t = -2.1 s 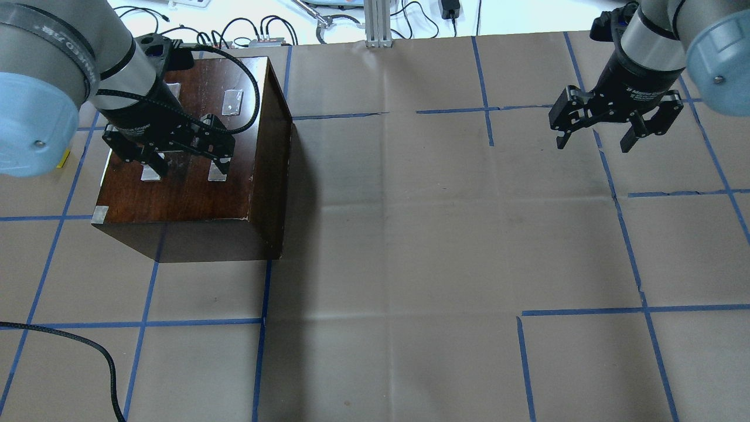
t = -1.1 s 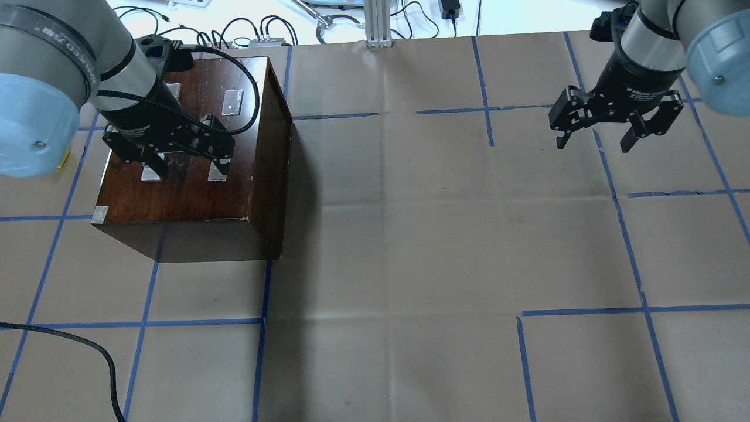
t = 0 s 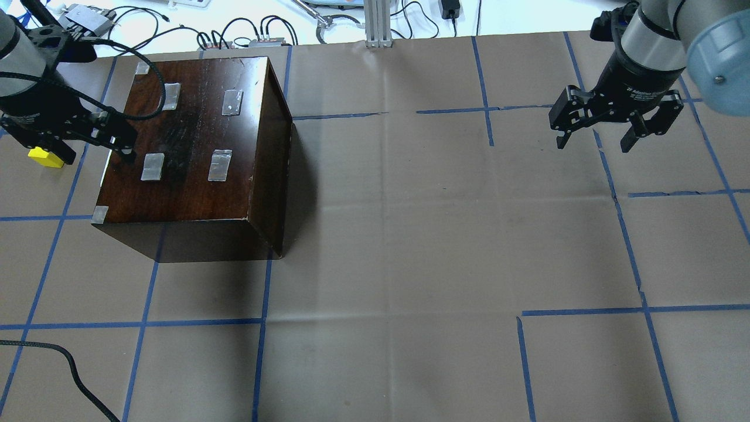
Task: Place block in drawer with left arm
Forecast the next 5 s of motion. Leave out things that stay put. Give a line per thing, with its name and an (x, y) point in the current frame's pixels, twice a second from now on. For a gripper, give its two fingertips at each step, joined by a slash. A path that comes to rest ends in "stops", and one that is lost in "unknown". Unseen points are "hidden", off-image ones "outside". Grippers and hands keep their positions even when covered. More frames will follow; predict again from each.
robot's left gripper: (77, 160)/(134, 160) (36, 165)/(86, 163) (39, 172)/(81, 165) (49, 168)/(88, 160) (67, 160)/(103, 151) (76, 159)/(110, 150) (82, 161)/(115, 151) (89, 161)/(120, 150) (93, 163)/(123, 152) (91, 165)/(121, 156) (82, 169)/(114, 162)

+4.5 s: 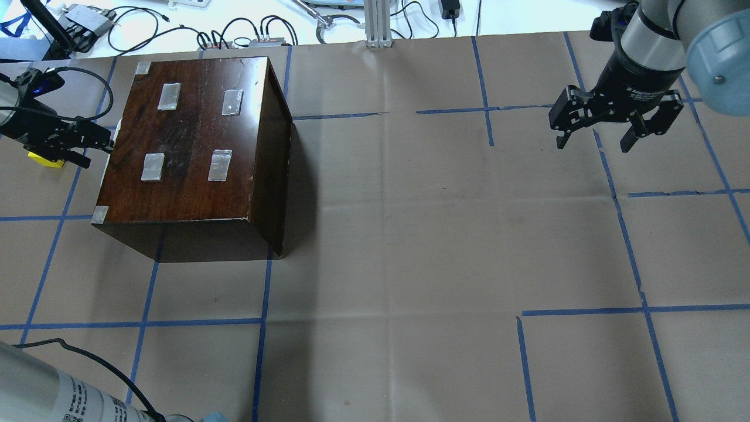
light wooden drawer: hidden hidden hidden (137, 160) (122, 161) (108, 162) (96, 163) stops
robot's left gripper: (90, 166)/(121, 156) (81, 170)/(113, 162) (59, 172)/(93, 166) (38, 173)/(73, 168) (21, 175)/(56, 171) (10, 177)/(45, 174) outside/(24, 162) outside/(15, 145) outside/(33, 147) (21, 147)/(54, 147) (34, 149)/(64, 148)

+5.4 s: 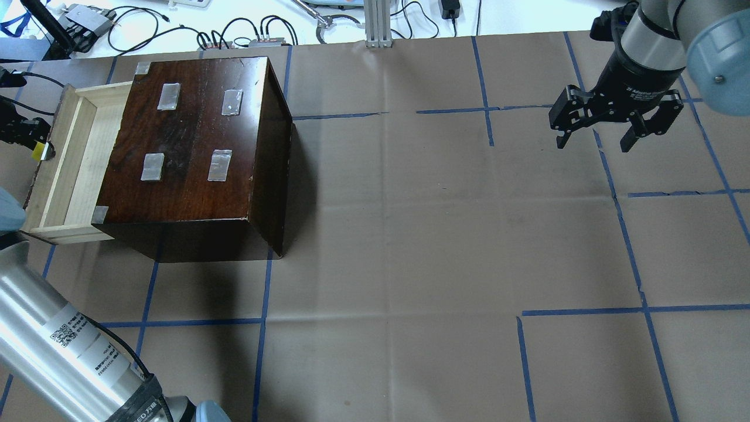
yellow block: (48, 154) (33, 150) (19, 146) (28, 148) (58, 156) (88, 164) stops
robot's left gripper: (42, 150)/(61, 149) (15, 132)/(35, 132) outside/(5, 126) (20, 149)/(45, 147) (65, 158)/(89, 156) (81, 161)/(103, 158) (80, 158)/(103, 156) (83, 159)/(105, 157) (73, 158)/(109, 154) (46, 136)/(87, 133) (64, 115)/(113, 114)

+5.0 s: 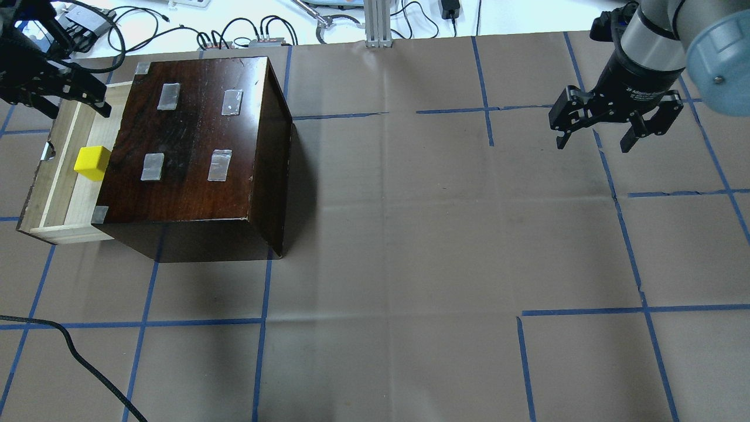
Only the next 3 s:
robot's left gripper: (56, 115)/(105, 113) (160, 138)/(211, 138) (207, 151)/(260, 153) (208, 149)/(261, 152) (197, 145)/(251, 148) (191, 143)/(246, 144) (191, 143)/(245, 144)

